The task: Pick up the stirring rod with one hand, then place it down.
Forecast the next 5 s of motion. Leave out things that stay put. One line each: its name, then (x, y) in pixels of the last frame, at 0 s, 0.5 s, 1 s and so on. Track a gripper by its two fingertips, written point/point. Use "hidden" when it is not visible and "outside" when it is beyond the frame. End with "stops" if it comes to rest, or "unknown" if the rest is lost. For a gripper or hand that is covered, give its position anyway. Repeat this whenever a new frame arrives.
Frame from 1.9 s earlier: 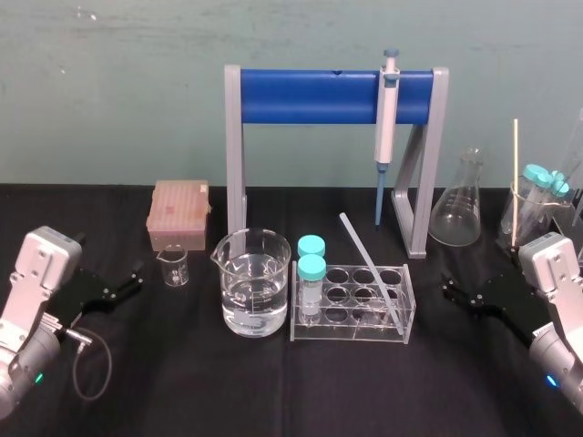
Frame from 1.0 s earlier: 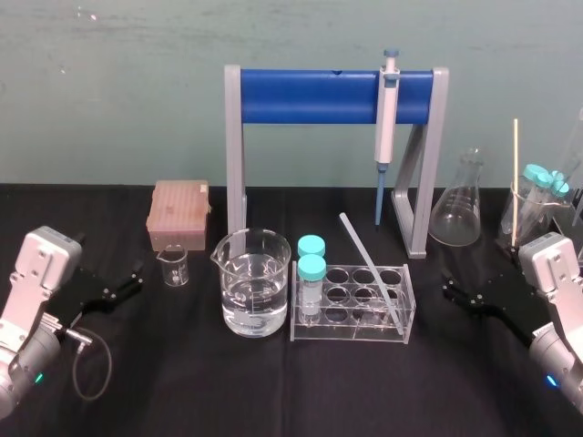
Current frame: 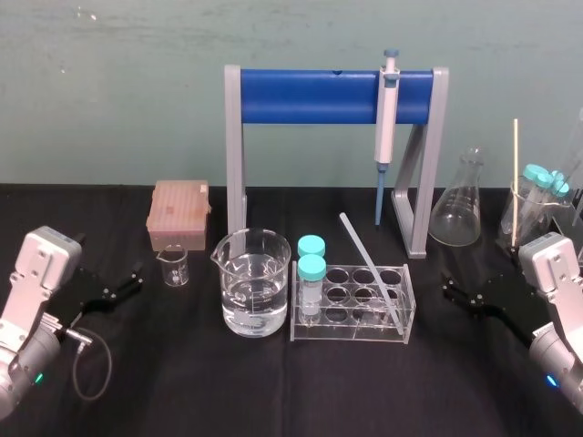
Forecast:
translucent white stirring rod: (373, 273) (373, 273) (373, 273) (373, 273) (373, 273) (373, 273) (373, 274) (373, 276) (373, 277) (375, 269) (397, 215)
robot's right gripper: (442, 273)/(492, 248) (432, 256)/(482, 227) (374, 236)/(417, 197) (340, 243)/(373, 208) (321, 265)/(350, 234) (321, 267)/(350, 237) (323, 263)/(347, 238) (331, 256)/(341, 245) (337, 253)/(340, 250) (345, 238)/(348, 234) (370, 177)/(374, 173)

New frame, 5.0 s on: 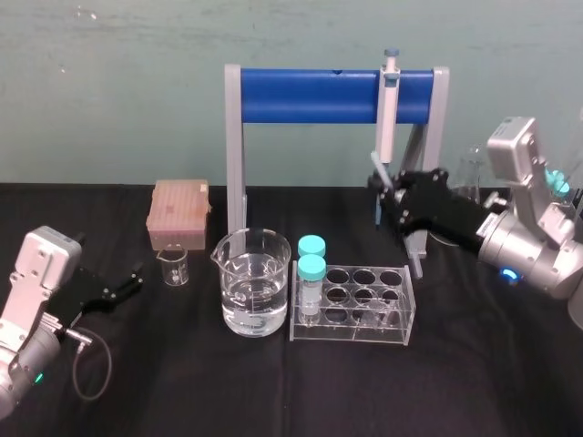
translucent white stirring rod: (397, 215) (409, 180) (411, 184) (410, 197) stops
robot's right gripper: (370, 177)/(374, 173) (383, 130)/(387, 126) (387, 154)/(391, 151) (389, 161)/(393, 158) stops

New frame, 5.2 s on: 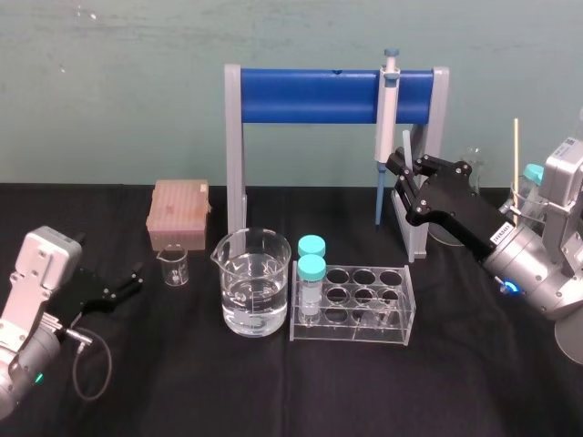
translucent white stirring rod: (410, 197) (410, 197) (400, 208) (390, 218) (384, 229) (381, 243) (378, 259) (377, 266) (376, 269) stops
robot's right gripper: (389, 160)/(393, 157) (389, 160)/(393, 157) (380, 168)/(383, 165) (364, 186)/(367, 182) (358, 196)/(361, 193) (354, 211)/(357, 207) (350, 232)/(353, 228) (350, 237)/(353, 233) (348, 237)/(354, 231) (339, 244)/(358, 222) (334, 248)/(364, 213)

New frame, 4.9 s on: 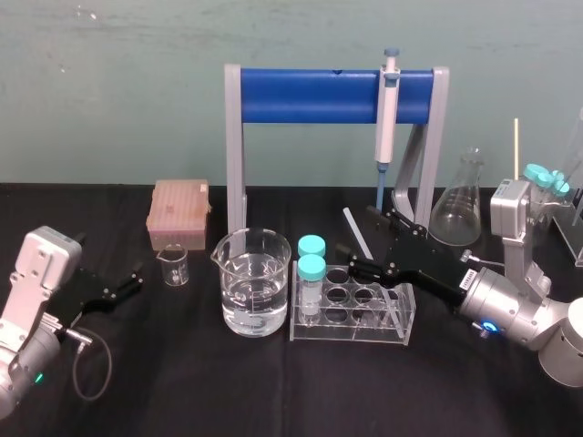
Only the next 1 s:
robot's right gripper: (335, 250)/(363, 217) (369, 179)/(407, 146) (424, 205)/(468, 188)

